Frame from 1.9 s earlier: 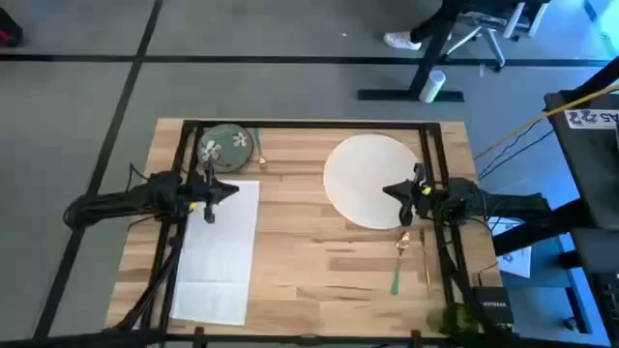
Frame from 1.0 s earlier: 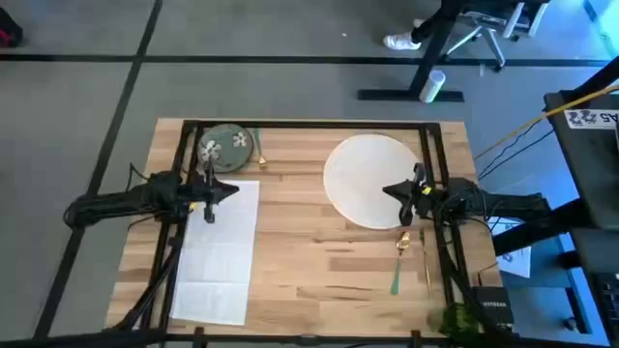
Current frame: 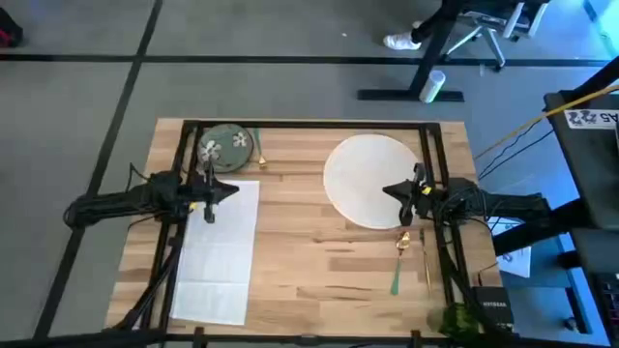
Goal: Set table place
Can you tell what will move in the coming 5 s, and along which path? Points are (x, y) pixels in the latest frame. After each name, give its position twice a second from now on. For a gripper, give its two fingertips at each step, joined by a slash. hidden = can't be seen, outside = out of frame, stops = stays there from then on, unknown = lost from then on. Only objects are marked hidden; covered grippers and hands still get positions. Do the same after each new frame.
white napkin: (217, 251) (217, 251) (217, 251) (217, 251) (217, 251) (217, 251) (217, 251) (217, 251) (217, 251) (223, 248) (235, 242)
left gripper: (239, 188)/(239, 189) (239, 188)/(239, 189) (238, 187)/(238, 188) (235, 182)/(235, 184) (240, 191)/(240, 193) (249, 206)/(249, 208) (248, 223)/(247, 226) (241, 243)/(239, 246) (233, 263)/(231, 266) (236, 267)/(233, 271) (246, 262)/(243, 266)

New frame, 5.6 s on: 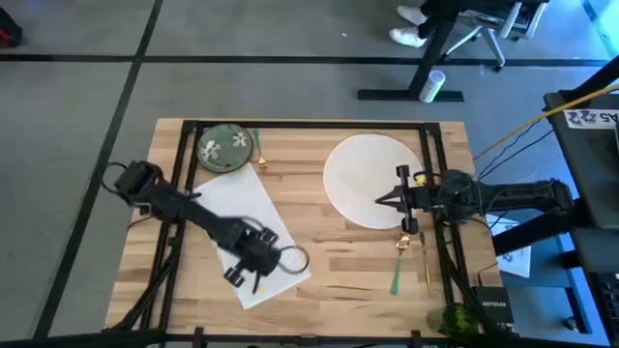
white napkin: (249, 236) (259, 241) (275, 231) (275, 231) (278, 235) (282, 241) (286, 248) (288, 251) stops
left gripper: (257, 255)/(254, 259) (269, 257)/(266, 261) (304, 226)/(302, 230) (262, 220)/(260, 224) (255, 225)/(254, 229) (250, 229)/(249, 233) (247, 232)/(247, 236) (248, 227)/(248, 231) (242, 229)/(242, 233) (236, 233)/(236, 237) (232, 239)/(233, 243)
right gripper: (375, 200)/(375, 202) (372, 199)/(372, 201) (372, 199)/(372, 201) (372, 202)/(372, 204) (373, 203)/(373, 205) (373, 206)/(373, 208) (371, 212)/(372, 214) (362, 234)/(363, 236) (356, 247)/(357, 250) stops

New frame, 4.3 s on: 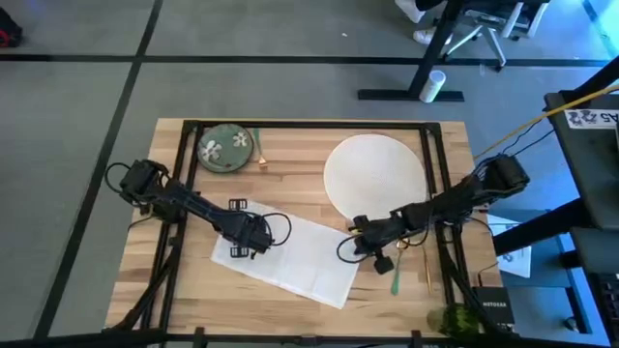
white napkin: (288, 252) (288, 255) (289, 259) (290, 260) (292, 262) (297, 261) stops
left gripper: (238, 231)/(238, 235) (233, 237)/(234, 241) (230, 242)/(232, 246) (229, 247)/(231, 251) (229, 251)/(231, 255) (232, 251)/(234, 254) (238, 248)/(241, 260) (242, 246)/(242, 265) (244, 245)/(242, 268) stops
right gripper: (354, 252)/(355, 255) (354, 248)/(355, 251) (355, 244)/(356, 247) (357, 242)/(358, 245) (360, 239)/(361, 242) (361, 238)/(362, 241) (358, 239)/(359, 242) (359, 242)/(362, 250) (357, 244)/(364, 259) stops

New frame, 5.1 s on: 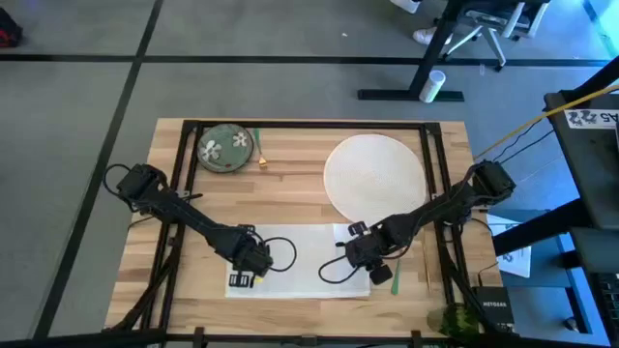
left gripper: (248, 244)/(245, 268) (249, 243)/(247, 267) (250, 243)/(248, 267) (250, 243)/(248, 267) (250, 243)/(248, 267) (250, 243)/(248, 267) (250, 243)/(249, 267) (250, 248)/(249, 262) (248, 252)/(248, 257) (246, 250)/(246, 254) (243, 248)/(243, 251)
right gripper: (357, 243)/(366, 261) (357, 243)/(366, 261) (357, 242)/(365, 261) (356, 242)/(364, 261) (355, 242)/(363, 262) (355, 241)/(360, 261) (355, 241)/(359, 261) (354, 246)/(357, 258) (354, 250)/(356, 254) (356, 248)/(357, 252) (358, 246)/(359, 249)

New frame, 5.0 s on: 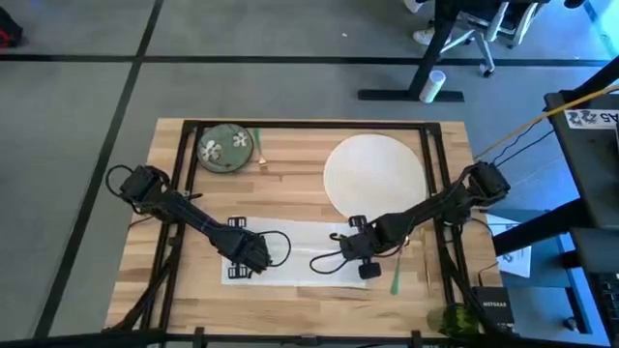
white napkin: (295, 252) (299, 245) (302, 237) (306, 230) (306, 230) (306, 230) (305, 229) (304, 225) (303, 220) (301, 217) (298, 216)
left gripper: (243, 248)/(243, 251) (243, 243)/(243, 246) (243, 237)/(243, 240) (244, 232)/(244, 235) (248, 229)/(248, 232) (253, 225)/(253, 228) (253, 224)/(253, 227) (248, 219)/(248, 222) (244, 215)/(244, 218) (238, 212)/(238, 215) (231, 213)/(232, 216)
right gripper: (358, 246)/(359, 249) (360, 241)/(361, 244) (362, 236)/(363, 238) (365, 230)/(366, 233) (365, 230)/(366, 233) (365, 230)/(366, 233) (365, 230)/(366, 233) (365, 228)/(366, 231) stops

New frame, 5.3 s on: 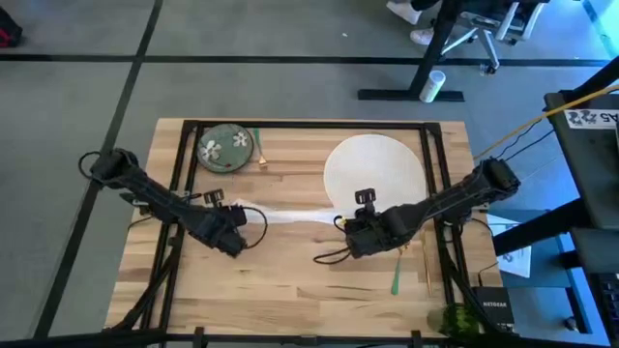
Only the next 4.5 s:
white napkin: (296, 216) (291, 229) (291, 235) (295, 242) (298, 246) (298, 246) (303, 246) stops
left gripper: (227, 214)/(228, 217) (225, 215)/(226, 217) (225, 215)/(226, 217) (230, 233)/(231, 236) (236, 246)/(237, 249) stops
right gripper: (364, 223)/(365, 226) (354, 239)/(355, 242) (353, 241)/(354, 244) (357, 239)/(358, 242) (357, 239)/(358, 242) (357, 239)/(358, 242) (368, 241)/(369, 244) (369, 238)/(370, 242) stops

